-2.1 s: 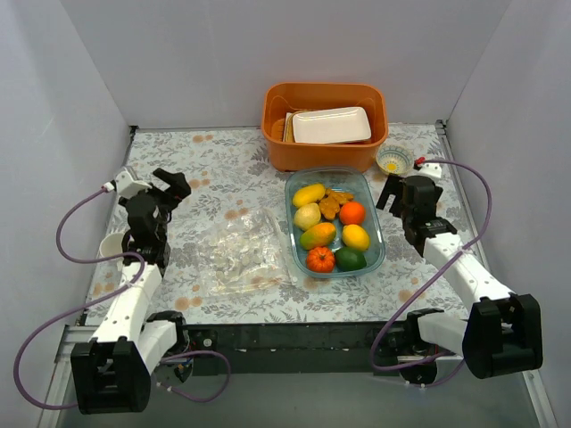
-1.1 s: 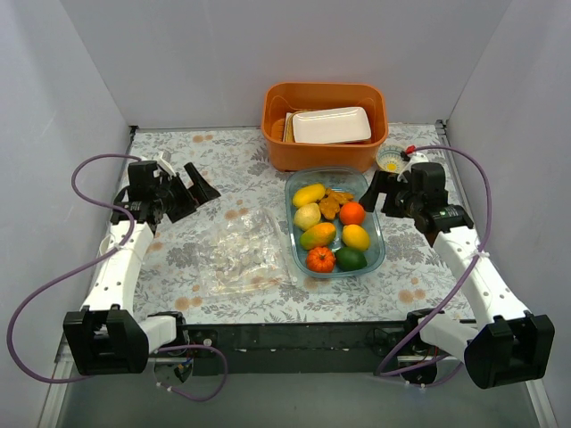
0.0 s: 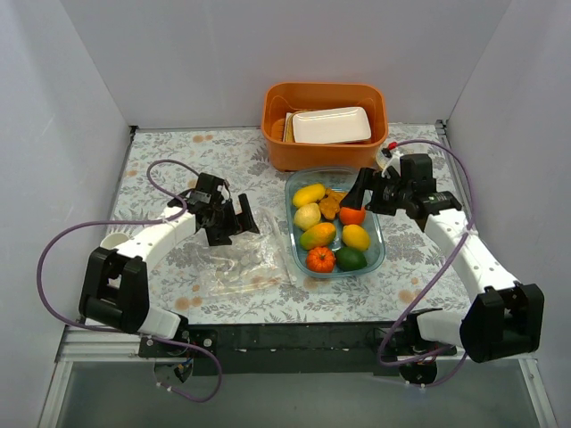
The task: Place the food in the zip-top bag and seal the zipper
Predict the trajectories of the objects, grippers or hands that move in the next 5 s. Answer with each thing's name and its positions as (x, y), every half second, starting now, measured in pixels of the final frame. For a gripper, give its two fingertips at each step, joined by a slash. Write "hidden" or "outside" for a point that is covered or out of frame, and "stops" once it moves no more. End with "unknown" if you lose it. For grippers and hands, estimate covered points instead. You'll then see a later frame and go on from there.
clear zip-top bag: (244, 253) (234, 247) (227, 235) (227, 235) (227, 235) (227, 235) (227, 235) (225, 236) (225, 237) (225, 237) (233, 230)
robot's left gripper: (231, 242)/(258, 231) (223, 237)/(252, 229) (222, 211)/(252, 208) (249, 217)/(277, 211) (251, 221)/(274, 214) (261, 225)/(271, 222) (263, 229)/(266, 228) (259, 230)/(269, 227) (260, 233)/(269, 231) (261, 236)/(263, 235) (269, 215)/(270, 215)
robot's right gripper: (341, 202)/(364, 206) (326, 216)/(347, 217) (326, 218)/(346, 218) (327, 218)/(349, 219) (329, 220)/(352, 220) (331, 222)/(353, 221) (330, 221)/(353, 221) (330, 222)/(352, 222) (330, 221)/(352, 221) (330, 222)/(352, 222) (321, 215)/(340, 216)

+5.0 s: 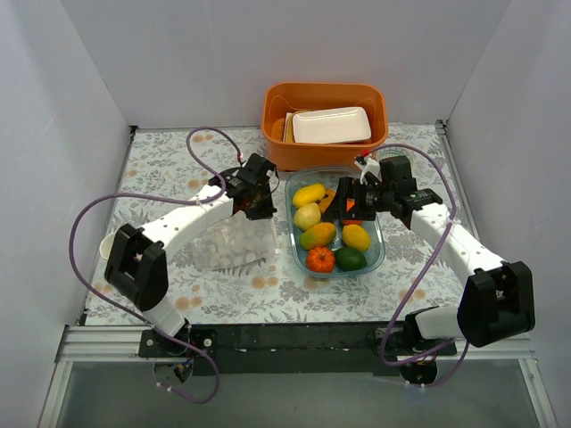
clear zip-top bag: (233, 231) (237, 223) (235, 224) (236, 222) (232, 221) (228, 220) (232, 221) (236, 218) (240, 217) (239, 217) (231, 221)
robot's left gripper: (269, 217)/(270, 217) (268, 213)/(269, 213) (264, 216)/(266, 216) (264, 214)/(266, 214) (254, 215)/(255, 215) (251, 214)/(252, 214) (256, 214)/(258, 214) (260, 212)/(262, 212) (262, 211)/(264, 211) (262, 211)/(264, 211) (255, 218)/(257, 218)
robot's right gripper: (322, 216)/(341, 216) (290, 215)/(304, 216) (273, 209)/(283, 211) (269, 207)/(269, 207) (270, 208)/(270, 208) (268, 220)/(280, 221) (271, 200)/(277, 201) (273, 193)/(277, 194) (274, 196)/(274, 196) (276, 196)/(276, 196) (274, 202)/(283, 202)

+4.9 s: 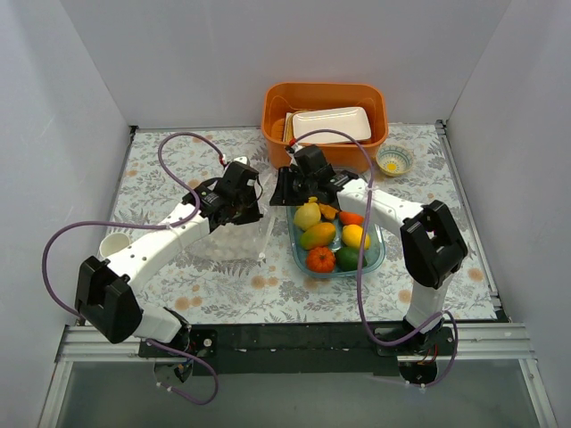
green-orange mango: (318, 235) (318, 235) (318, 235) (317, 235) (318, 237) (320, 227) (322, 215) (304, 206) (281, 200) (268, 201) (256, 218)
robot's right gripper: (271, 202)/(278, 202) (305, 201)/(328, 202) (316, 230)/(339, 234) (312, 231)/(333, 236) (309, 232)/(327, 237) (310, 223)/(328, 226) (316, 209)/(335, 211) (298, 202)/(315, 202) (271, 200)/(287, 199) (259, 203)/(275, 200) (251, 206)/(273, 199)

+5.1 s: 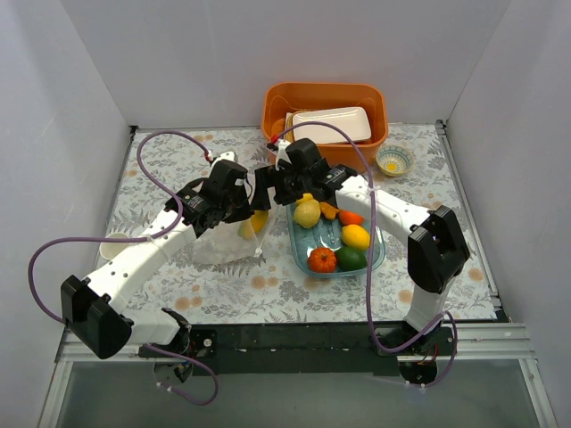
clear zip-top bag: (233, 222) (228, 212) (225, 204) (223, 216) (224, 219) stops
green-orange mango: (253, 224) (233, 218) (224, 209) (221, 216) (221, 219) stops
yellow lemon: (355, 237) (355, 237) (355, 237) (355, 237) (355, 237) (355, 237) (355, 237) (355, 237) (354, 236) (350, 232) (322, 207)
robot's left gripper: (248, 211)/(249, 210) (236, 207)/(238, 206) (232, 206)/(234, 206) (241, 209)/(243, 208) (244, 213)/(246, 212) stops
robot's right gripper: (252, 206)/(273, 199) (278, 198)/(301, 193) (307, 202)/(335, 202) (315, 211)/(341, 214) (319, 213)/(345, 215) (319, 206)/(346, 208) (332, 214)/(361, 214) (341, 240)/(369, 235) (340, 241)/(366, 235) (339, 238)/(361, 232) (307, 206)/(326, 205)

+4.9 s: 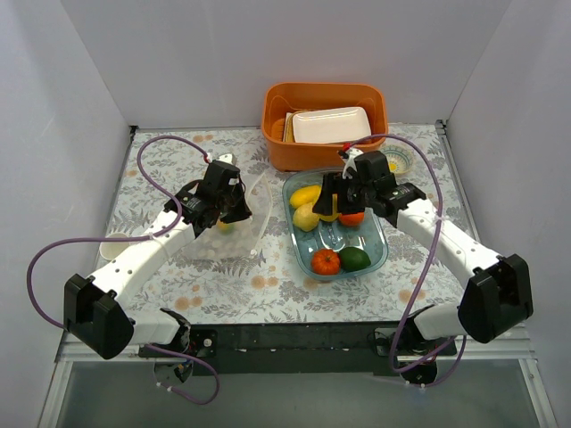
yellow lemon: (329, 209) (274, 196) (248, 211) (221, 226) (213, 231) stops
robot's left gripper: (248, 212)/(250, 212) (249, 213)/(251, 212) (246, 209)/(248, 208) (235, 205)/(237, 204) (241, 205)/(243, 204) stops
robot's right gripper: (314, 209)/(334, 207) (264, 199)/(280, 198) (250, 206)/(269, 205) (263, 192)/(287, 187) (325, 230)/(353, 227) (336, 215)/(364, 214) (335, 210)/(362, 210) (337, 213)/(364, 213) (337, 212)/(363, 212) (335, 212)/(361, 211) (337, 216)/(360, 216)

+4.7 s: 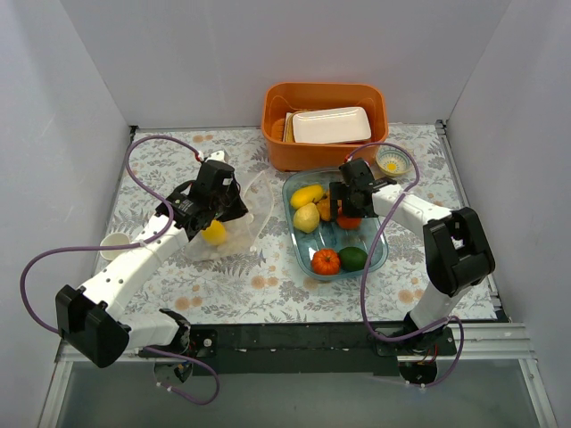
round orange: (349, 217) (347, 214) (340, 204) (304, 190) (276, 194) (261, 203) (239, 217) (228, 225) stops
robot's right gripper: (335, 216)/(362, 215) (336, 216)/(360, 215) (332, 202)/(356, 201) (293, 188)/(311, 185) (264, 199)/(281, 197) (249, 205)/(266, 201) (243, 204)/(262, 197) (280, 186)/(307, 180) (298, 217)/(324, 217) (296, 218)/(321, 219) (298, 220)/(318, 220)

